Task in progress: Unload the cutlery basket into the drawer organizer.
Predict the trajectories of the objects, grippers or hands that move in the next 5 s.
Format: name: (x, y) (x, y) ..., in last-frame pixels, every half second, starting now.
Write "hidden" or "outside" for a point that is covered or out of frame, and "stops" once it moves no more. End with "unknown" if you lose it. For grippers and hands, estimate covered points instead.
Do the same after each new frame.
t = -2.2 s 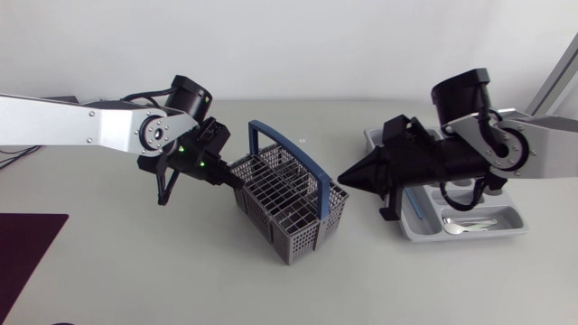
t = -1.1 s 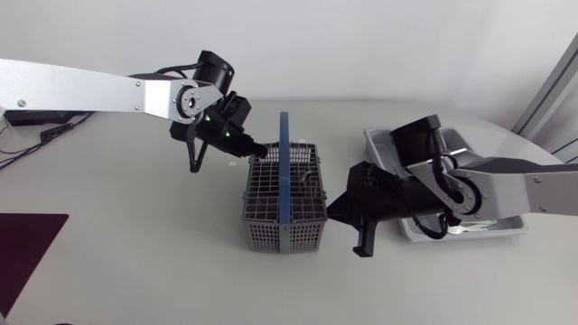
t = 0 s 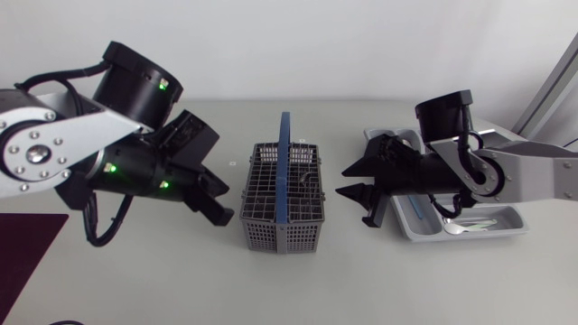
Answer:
gray cutlery basket with blue handle: (283, 193) (283, 193) (283, 193) (279, 196) (270, 198) (264, 195) stops
small metal spoon: (303, 186) (303, 186) (303, 186) (298, 191) (280, 198) (262, 198) (256, 195) stops
robot's left gripper: (221, 192) (223, 257) (237, 260) (237, 243) (207, 222) (208, 190) (170, 187) (195, 187) (185, 182) (191, 187) (215, 169)
robot's right gripper: (345, 183) (336, 153) (323, 139) (318, 149) (327, 173) (330, 198) (340, 192) (347, 197) (304, 202) (283, 193) (282, 195)

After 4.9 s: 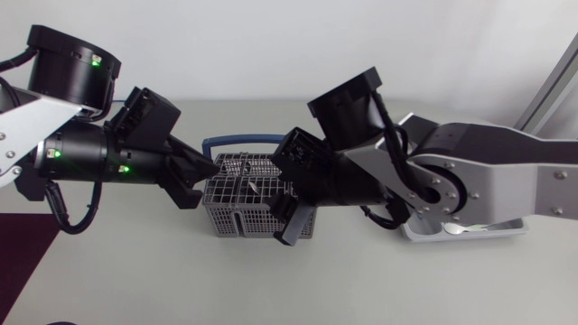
small metal spoon: (256, 195) (256, 195) (256, 195) (256, 195) (256, 195) (256, 195) (256, 195) (256, 195) (256, 195) (257, 182) (251, 156)
robot's left gripper: (210, 173) (232, 187) (239, 194) (245, 189) (242, 185) (239, 186) (242, 186) (243, 192) (246, 186) (244, 171) (235, 142)
robot's right gripper: (277, 190) (307, 203) (312, 210) (312, 212) (312, 214) stops

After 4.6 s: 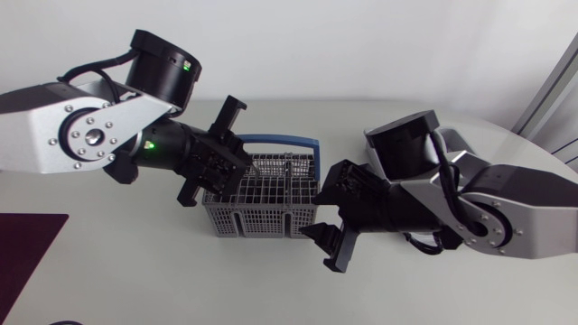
small metal spoon: (257, 179) (250, 150) (274, 164) (308, 174) (318, 182) (317, 186) (317, 187) (319, 193) (348, 203) (405, 211) (448, 219)
robot's left gripper: (243, 166) (231, 134) (234, 151) (272, 172) (273, 168) (274, 171) (274, 175) (274, 173) (232, 105) (170, 109) (156, 130)
robot's right gripper: (311, 216) (312, 216) (332, 204) (337, 191) (325, 186) (319, 187) (317, 189) (317, 190) (340, 202) (409, 204) (449, 218)

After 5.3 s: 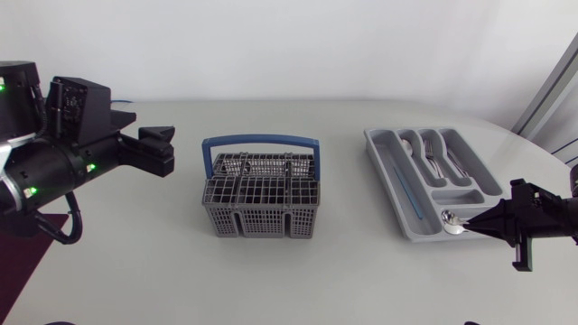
robot's right gripper: (470, 226) (476, 227) (479, 221) (479, 221) (460, 227) (455, 222) (458, 219) (461, 213) (463, 215) (459, 228) (458, 228)

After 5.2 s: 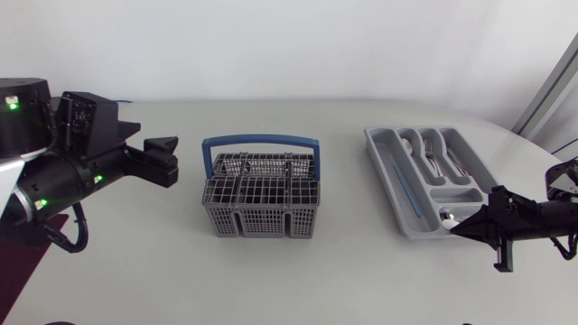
robot's right gripper: (456, 233) (461, 227) (466, 222) (470, 223) (466, 218) (463, 224) (468, 221) (477, 211) (478, 215) (478, 187) (435, 189)

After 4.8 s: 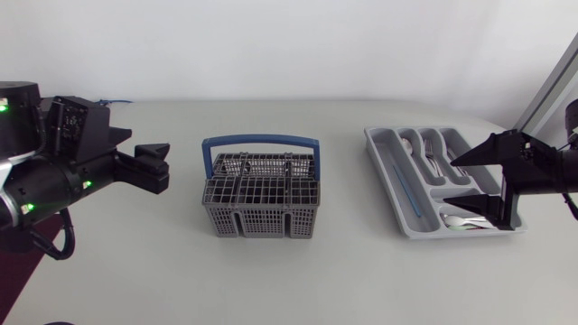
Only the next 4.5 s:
gray cutlery basket with blue handle: (262, 191) (262, 191) (262, 191) (273, 187) (277, 185) stops
robot's left gripper: (149, 148) (152, 156) (177, 189) (202, 187) (207, 188) (178, 165) (144, 157) (119, 161) (91, 179) (91, 198)
robot's right gripper: (454, 182) (404, 191) (355, 194) (341, 186) (343, 186) (376, 174) (421, 168) (460, 172) (484, 176) (491, 190)

